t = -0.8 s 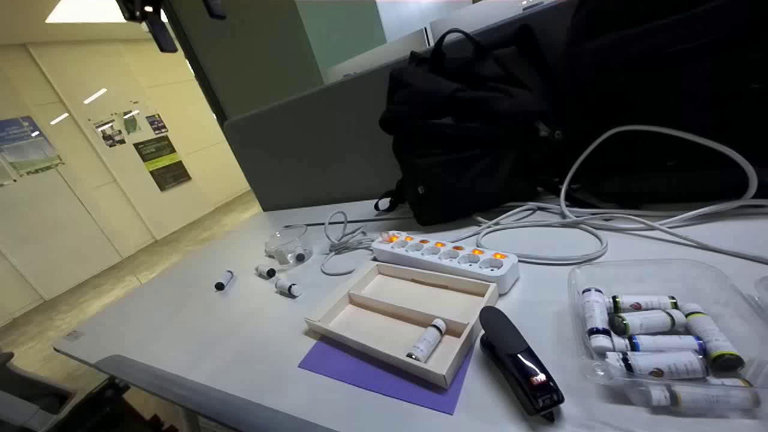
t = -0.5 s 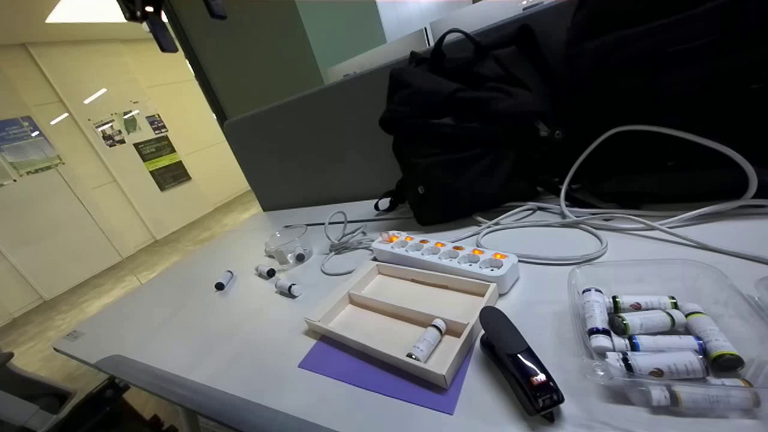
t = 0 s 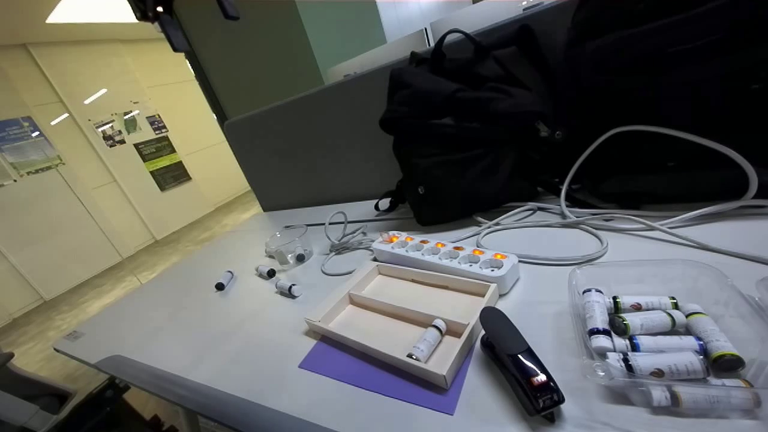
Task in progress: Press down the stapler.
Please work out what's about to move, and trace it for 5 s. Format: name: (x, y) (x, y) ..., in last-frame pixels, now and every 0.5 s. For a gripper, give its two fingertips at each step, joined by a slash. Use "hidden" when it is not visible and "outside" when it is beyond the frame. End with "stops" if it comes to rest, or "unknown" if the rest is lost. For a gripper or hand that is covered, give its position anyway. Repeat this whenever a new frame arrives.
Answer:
black Robotiq gripper: (184, 50)/(233, 18) (275, 43)/(346, 15) (316, 90)/(385, 68) (353, 142)/(418, 126) (416, 197)/(447, 190) (461, 239)/(467, 237) (469, 260)/(476, 259) (489, 293)/(497, 291) (486, 308)/(494, 306) (486, 318)/(493, 317) (487, 324)/(495, 324)

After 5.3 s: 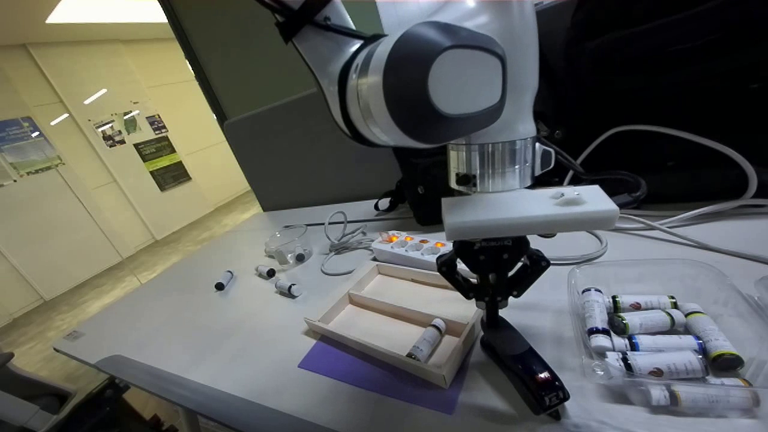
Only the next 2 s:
black Robotiq gripper: (488, 328)/(496, 328) (492, 335)/(499, 335) (493, 322)/(500, 322) (494, 275)/(508, 274) (478, 237)/(529, 235)

